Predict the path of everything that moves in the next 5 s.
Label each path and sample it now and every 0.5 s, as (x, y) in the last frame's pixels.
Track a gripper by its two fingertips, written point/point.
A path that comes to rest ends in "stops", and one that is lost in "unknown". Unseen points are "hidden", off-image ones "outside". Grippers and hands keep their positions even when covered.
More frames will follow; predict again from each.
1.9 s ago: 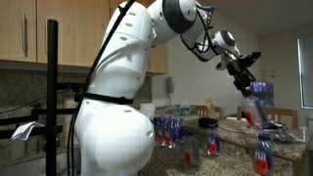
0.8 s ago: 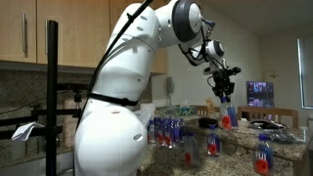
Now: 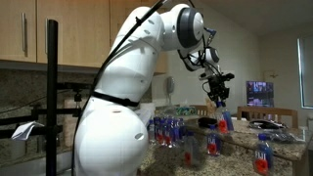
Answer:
Fiji water bottle: (224, 119) (222, 127) (229, 127) (229, 132) (227, 138) (225, 143) (223, 148) (221, 153) (219, 157) stops
gripper: (219, 108)/(224, 107) (216, 115)/(221, 115) (226, 113)/(232, 112) (226, 128)/(231, 128) (224, 131)/(229, 132) (222, 131)/(227, 131) (221, 131)/(226, 131) (219, 131)/(230, 133) (220, 131)/(233, 133) (213, 120)/(225, 120) (204, 112)/(215, 111)

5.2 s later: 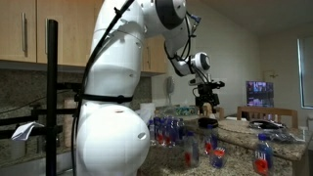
gripper: (202, 114)/(214, 114) (201, 116)/(213, 116) (197, 120)/(209, 120) (199, 122)/(211, 124) (183, 129)/(194, 132) (186, 127)/(197, 129) (186, 129)/(197, 131) (183, 135)/(193, 138) (186, 137)/(191, 139) (185, 135)/(193, 138) (185, 135)/(194, 138)

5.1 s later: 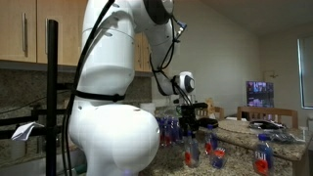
Fiji water bottle: (191, 150) (192, 149) (197, 146) (193, 134) (209, 125) (214, 123) (218, 124) (221, 129) (226, 132) (230, 136) (230, 140)
gripper: (186, 136)/(193, 138) (188, 136)/(192, 137) (192, 132)/(196, 132) (184, 121)/(189, 121) (204, 112)/(209, 111) (208, 110)/(213, 110) (213, 112)/(218, 111) (217, 117)/(222, 117) (222, 118)/(228, 118) (227, 122)/(232, 122) (225, 128)/(230, 128)

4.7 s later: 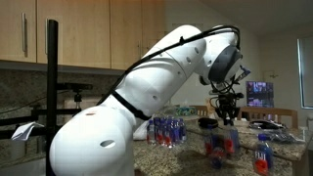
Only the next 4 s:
Fiji water bottle: (231, 139) (229, 142) (232, 142) (236, 142) (239, 144) (242, 149) (243, 153) stops
gripper: (227, 125)/(232, 125) (225, 128)/(231, 128) (230, 125)/(236, 125) (232, 127)/(238, 127) (234, 128)/(240, 129) (236, 130)/(243, 131) (237, 126)/(252, 127) (236, 118)/(255, 120) (230, 100)/(248, 100)

